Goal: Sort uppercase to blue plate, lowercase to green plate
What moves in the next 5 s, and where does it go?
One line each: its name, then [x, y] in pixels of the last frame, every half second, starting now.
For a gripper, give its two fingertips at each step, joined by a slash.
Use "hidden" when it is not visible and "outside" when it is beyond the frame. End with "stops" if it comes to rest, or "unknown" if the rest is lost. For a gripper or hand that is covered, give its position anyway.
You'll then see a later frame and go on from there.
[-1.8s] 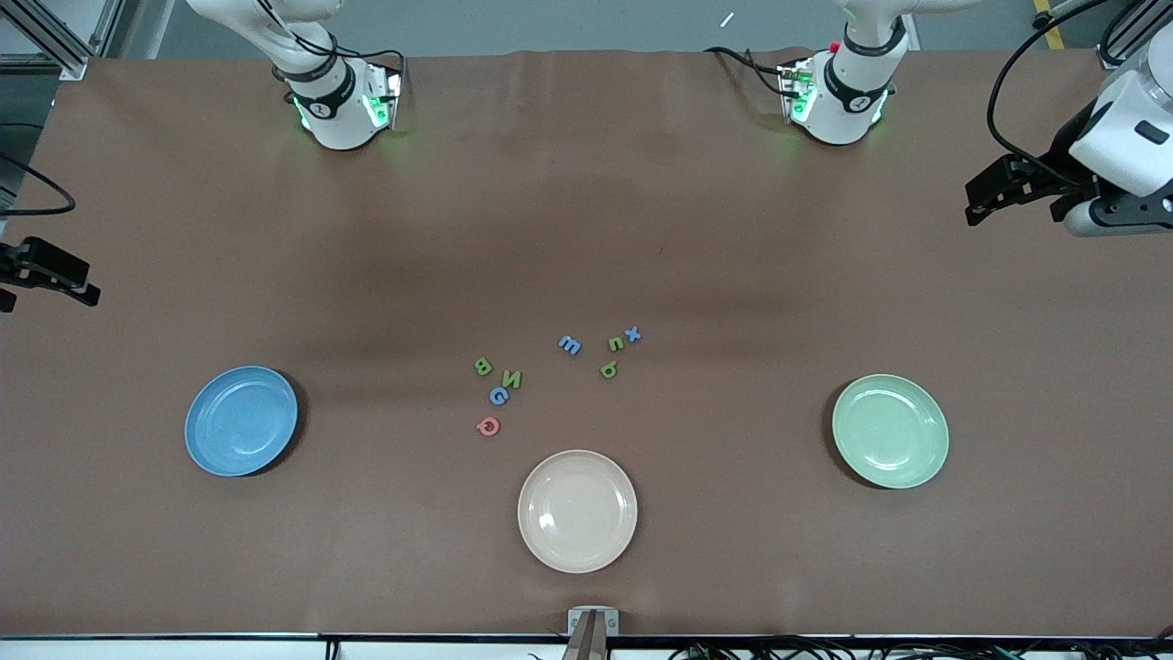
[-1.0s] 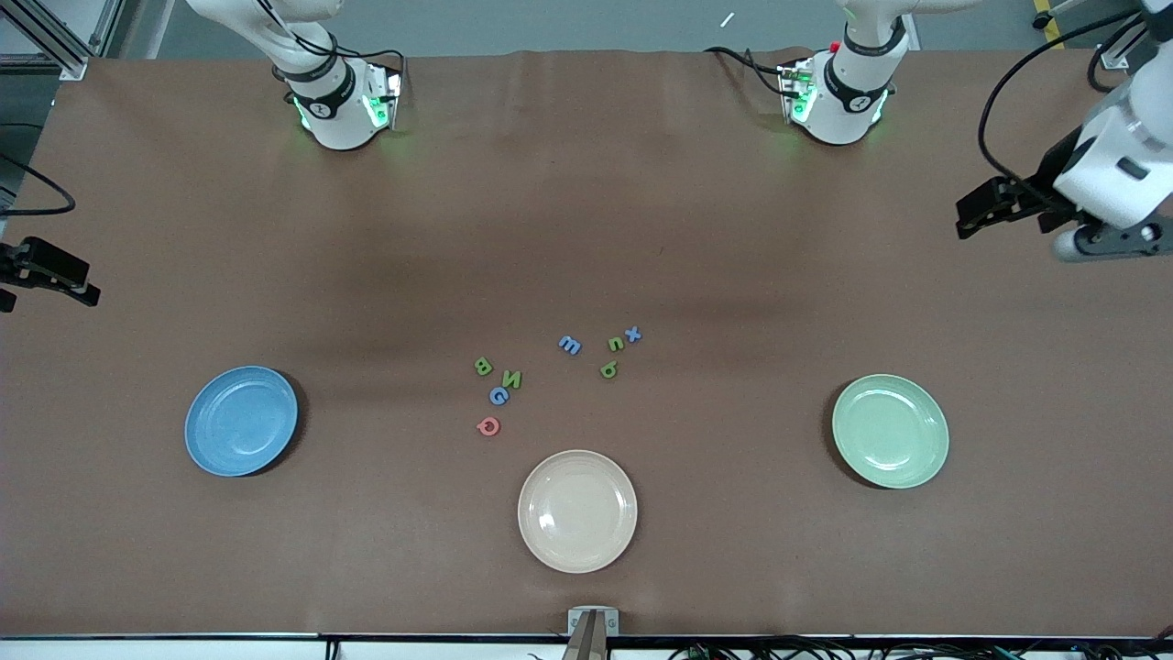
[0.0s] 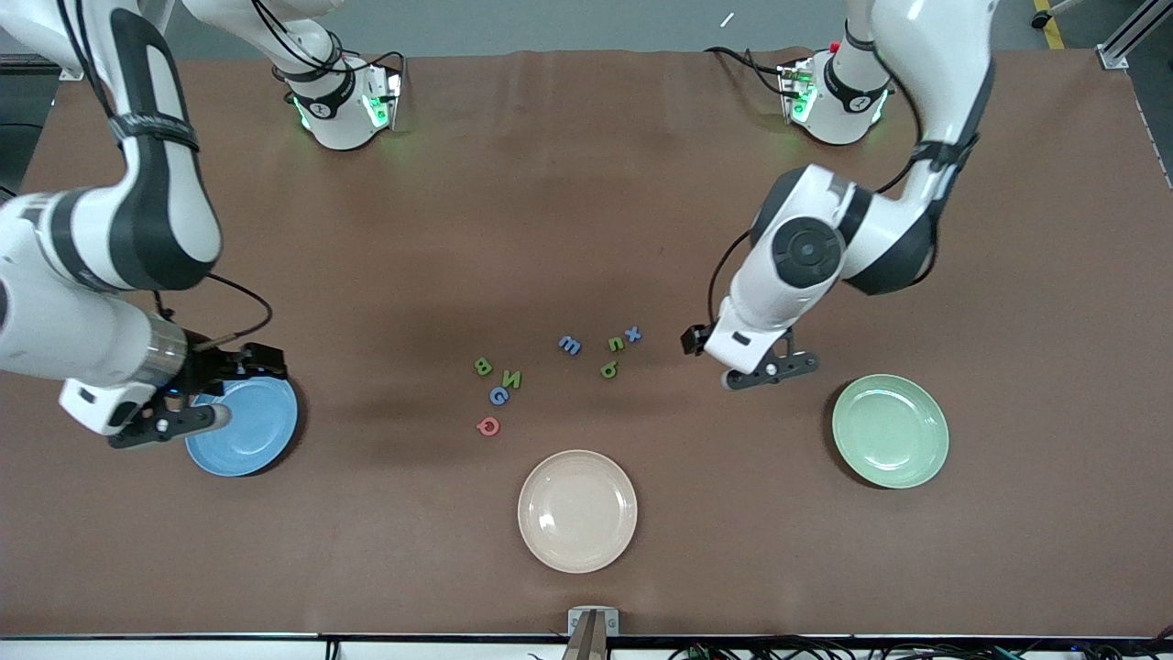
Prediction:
green letter B: [482, 367] [482, 367] [482, 367] [482, 367] [470, 370] [399, 390] [327, 411] [248, 425] [268, 440] hidden [268, 440]
robot's left gripper: [700, 349]/[754, 337] [637, 357]/[679, 337] [618, 346]/[651, 330] [622, 342]/[650, 329] [626, 341]/[652, 329] [627, 339]/[651, 327] [629, 337]/[648, 328] [635, 337]/[645, 332] [692, 370]/[703, 364] [823, 416]/[836, 411] [880, 426]/[893, 422]
robot's right gripper: [220, 387]/[278, 372] [357, 403]/[410, 403] [438, 382]/[486, 383] [456, 366]/[501, 363] [458, 367]/[487, 365] [464, 368]/[478, 367] [358, 414]/[373, 413] [231, 431]/[247, 426] [220, 442]/[260, 428] [299, 434]/[342, 425] [423, 395]/[465, 398]

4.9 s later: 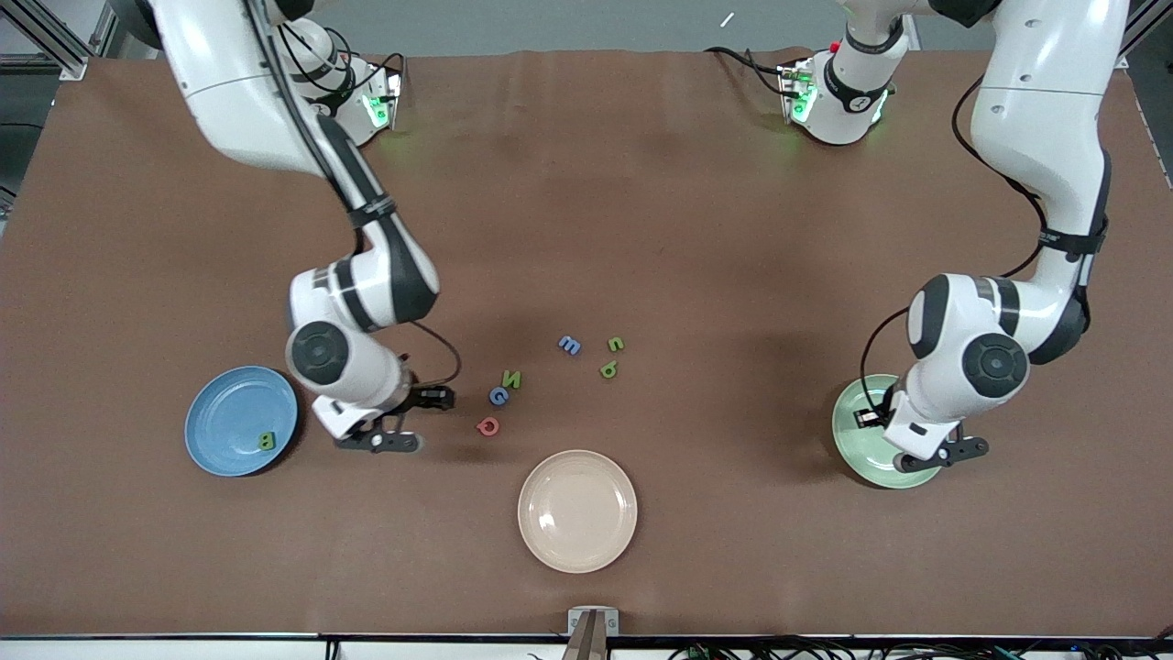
green letter N: [511, 379] hidden hidden hidden hidden hidden [213, 420] hidden hidden [227, 431] [227, 431]
robot's left gripper: [870, 423]/[883, 420] [869, 430]/[909, 422] [754, 397]/[806, 392] [646, 366]/[692, 356] [601, 364]/[640, 353] [599, 357]/[633, 347] [605, 351]/[632, 343] [604, 348]/[628, 340] [613, 349]/[625, 345] [658, 359]/[671, 354] [763, 400]/[777, 394]
robot's right gripper: [401, 403]/[443, 405] [482, 377]/[521, 384] [489, 378]/[523, 384] [502, 378]/[518, 381] [479, 388]/[495, 391] [360, 422]/[378, 421] [230, 430]/[247, 424] [203, 432]/[241, 418] [306, 434]/[357, 427] [423, 405]/[472, 407] [470, 397]/[515, 400]

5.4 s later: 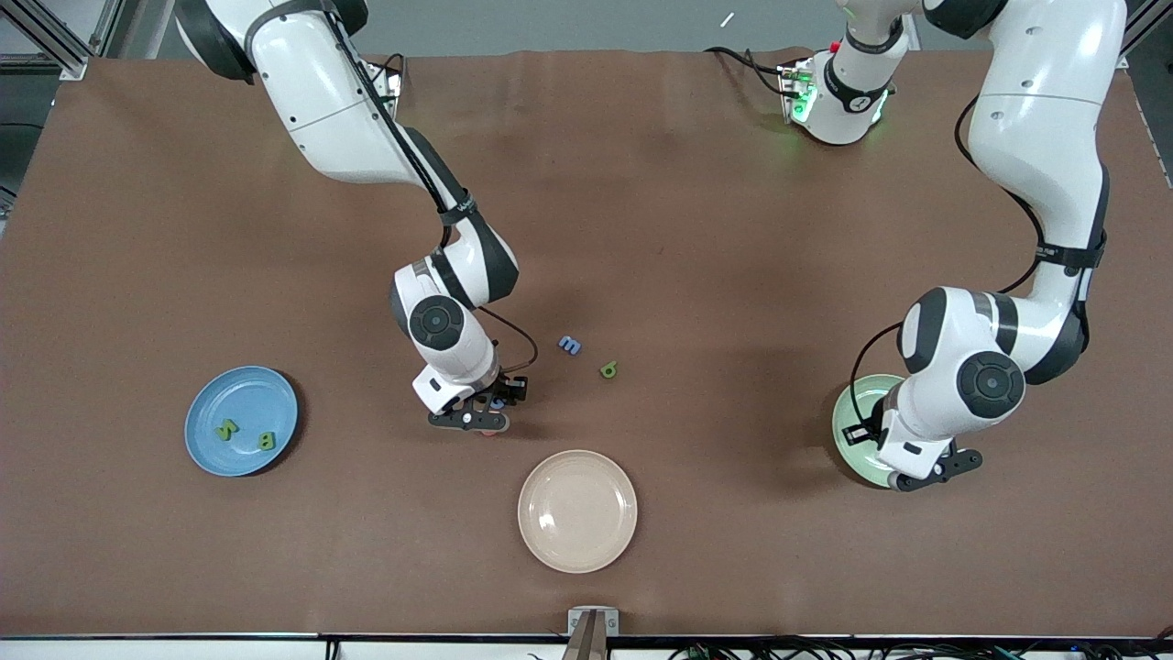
blue letter G: [497, 400] hidden hidden hidden hidden hidden [258, 420] stops
red letter Q: [487, 427] [487, 428] [487, 429] [487, 429] [487, 429] [487, 429] [487, 429] [487, 429] [487, 429] [474, 434] [462, 438]
robot's left gripper: [856, 435]/[870, 431] [855, 448]/[887, 436] [780, 430]/[826, 408] [677, 395]/[720, 375] [618, 387]/[654, 366] [589, 379]/[617, 357] [592, 383]/[618, 361] [596, 381]/[618, 363] [602, 376]/[615, 364] [635, 386]/[648, 373] [732, 415]/[746, 401]
robot's right gripper: [483, 398]/[514, 400] [484, 403]/[502, 404] [368, 447]/[388, 444] [249, 444]/[268, 437] [230, 421]/[262, 406] [308, 442]/[357, 428] [416, 431]/[466, 430] [457, 426]/[504, 426] [463, 431]/[498, 431] [474, 433]/[497, 432] [407, 458]/[430, 456]

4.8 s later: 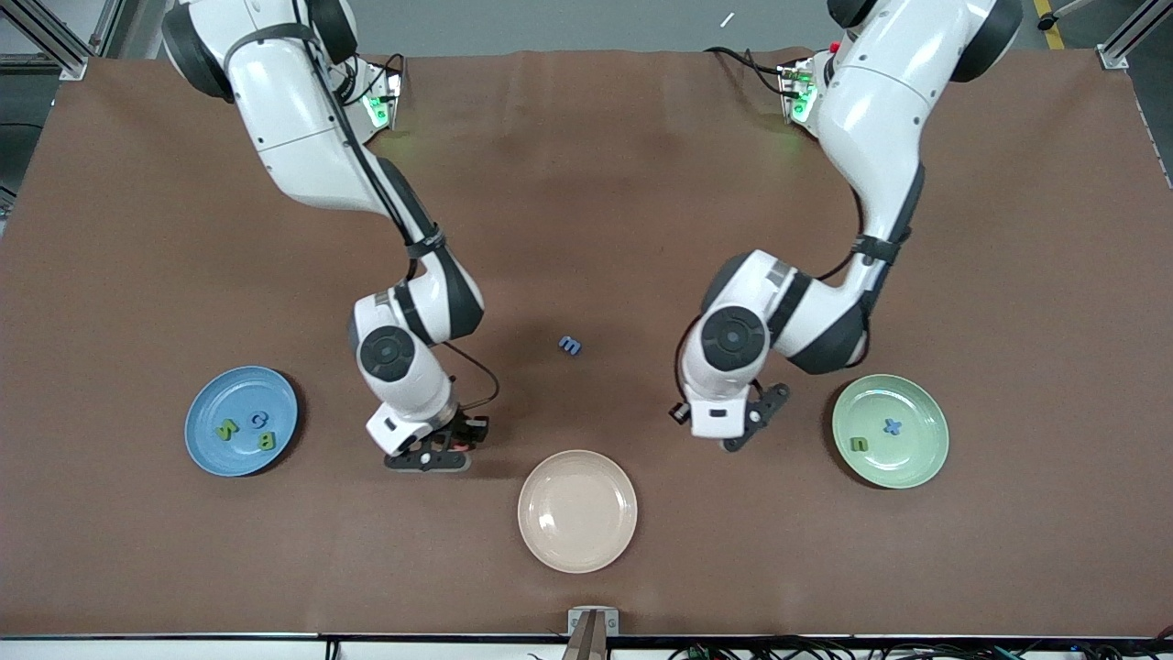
red letter Q: [462, 438] hidden hidden [213, 409] [228, 400] stops
robot's left gripper: [692, 407]/[706, 392] [799, 420]/[813, 407] [842, 419]/[858, 408] [868, 421]/[885, 410] [827, 423]/[869, 397] [712, 391]/[754, 363] [615, 372]/[649, 340] [580, 356]/[607, 327] [565, 357]/[586, 333] stops
robot's right gripper: [448, 445]/[470, 445] [313, 471]/[338, 465] [225, 453]/[247, 442] [200, 416]/[221, 404] [195, 424]/[235, 401] [175, 449]/[225, 427] [131, 414]/[190, 400] [64, 335]/[131, 326] [48, 288]/[121, 281] [45, 271]/[120, 263] [47, 276]/[122, 268]

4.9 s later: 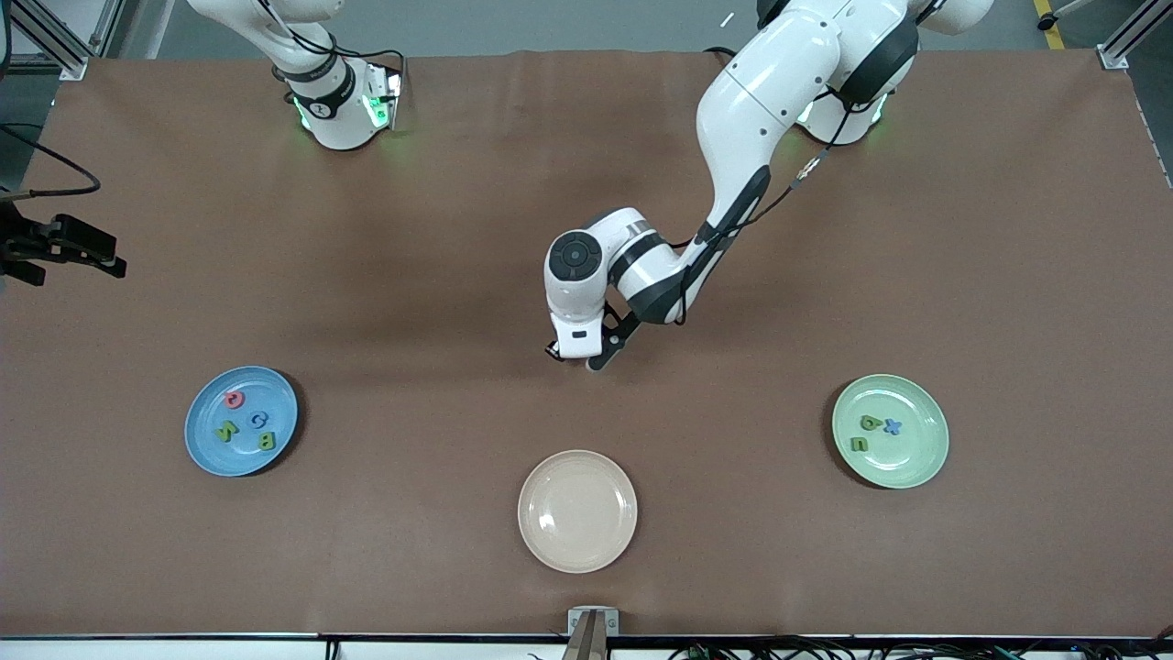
robot's left gripper: [567, 353]/[584, 334] [575, 354]/[584, 344] [645, 381]/[654, 370] [758, 424]/[768, 413] [838, 439]/[848, 429] [887, 433]/[899, 425] [910, 428]/[923, 422] [909, 436]/[935, 424] [897, 430]/[947, 409] [923, 382]/[989, 361] [955, 331]/[1031, 315]
robot's right gripper: [47, 278]/[122, 270] [37, 264]/[115, 256] [35, 263]/[114, 255] [27, 259]/[108, 250] [24, 258]/[105, 251] [12, 255]/[95, 249] [15, 254]/[97, 248] [23, 252]/[104, 246] stops

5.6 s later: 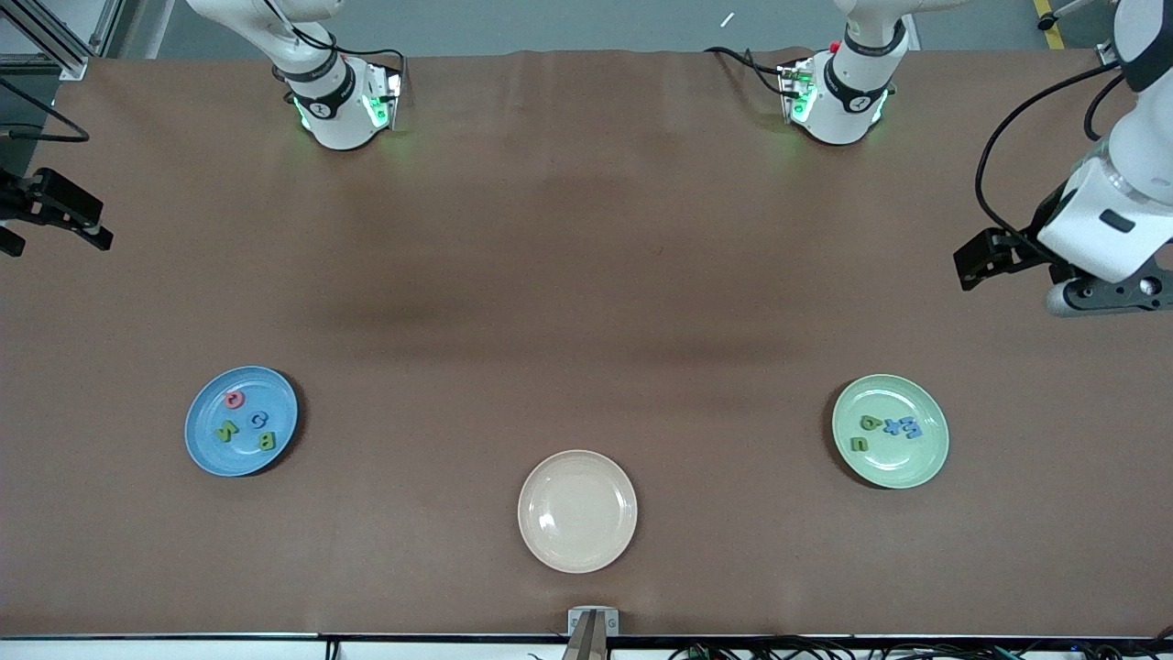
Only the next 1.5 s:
robot's left gripper: [964, 285]/[1046, 278] [981, 231]/[1063, 226] [964, 191]/[1043, 187] [971, 190]/[1051, 186]

